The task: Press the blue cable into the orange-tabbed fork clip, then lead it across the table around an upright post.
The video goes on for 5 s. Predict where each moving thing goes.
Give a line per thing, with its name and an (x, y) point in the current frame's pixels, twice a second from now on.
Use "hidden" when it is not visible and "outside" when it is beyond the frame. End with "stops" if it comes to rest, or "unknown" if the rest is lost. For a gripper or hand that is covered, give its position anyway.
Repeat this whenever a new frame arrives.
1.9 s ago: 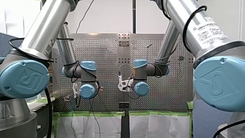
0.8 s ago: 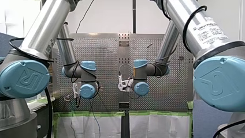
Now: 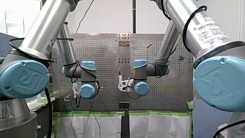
robot's right gripper: (131, 81) (131, 81) (131, 81) (131, 81) (131, 81) (131, 81) (131, 81) (131, 81) (131, 81) (125, 90) (126, 88)

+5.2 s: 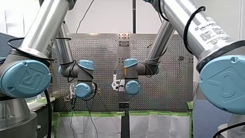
blue cable: (88, 108) (86, 106) (85, 106) (84, 108) (84, 111) stops
robot's left gripper: (94, 87) (90, 84) (87, 89) (83, 92) (81, 93) (84, 96) stops
robot's right gripper: (127, 83) (124, 72) (120, 79) (122, 88) (123, 96) (127, 104) (127, 100) (128, 100) (130, 100) stops

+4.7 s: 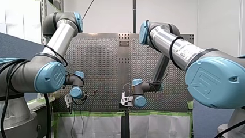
blue cable: (85, 112) (85, 111) (85, 111) (86, 110) (86, 109) (86, 109) (87, 109) (87, 109) (89, 109) (91, 109) (91, 109)
robot's left gripper: (84, 97) (84, 96) (85, 96) (85, 92) (85, 91) (85, 90) (88, 91) (88, 94) (87, 99) (88, 95) (92, 90)
robot's right gripper: (132, 100) (130, 100) (131, 99) (132, 97) (134, 95) stops

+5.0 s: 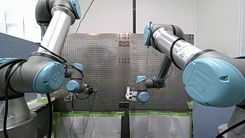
robot's left gripper: (92, 90) (92, 91) (92, 94) (91, 94) (91, 95) (92, 95) (96, 93) (100, 90) (102, 88) (104, 87) (104, 88)

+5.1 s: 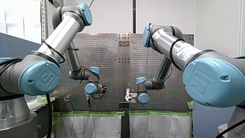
blue cable: (91, 109) (91, 109) (91, 109) (91, 109) (91, 109) (91, 109) (92, 107) (93, 104) (92, 99) (94, 96) (94, 92)
robot's left gripper: (105, 89) (102, 93) (103, 91) (101, 91) (102, 91) (102, 90) (104, 88) (108, 78) (110, 67) (112, 59) (113, 52)
robot's right gripper: (135, 97) (135, 98) (136, 98) (136, 98) (136, 98) (136, 98) (137, 96) (136, 86) (136, 76) (136, 64) (136, 50)

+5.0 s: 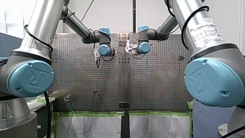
blue cable: (94, 92) (95, 89) (97, 87) (98, 85) (100, 83) (102, 82) (104, 82) (105, 82) (108, 83) (109, 83) (109, 85)
robot's left gripper: (113, 52) (114, 47) (117, 40) (120, 35) (125, 34) (129, 32) (133, 35) (137, 40) (140, 46) (141, 47) (141, 52)
robot's right gripper: (136, 50) (137, 36) (142, 26) (147, 27) (150, 27) (155, 28) (159, 31) (163, 34) (165, 36) (169, 43) (169, 49)

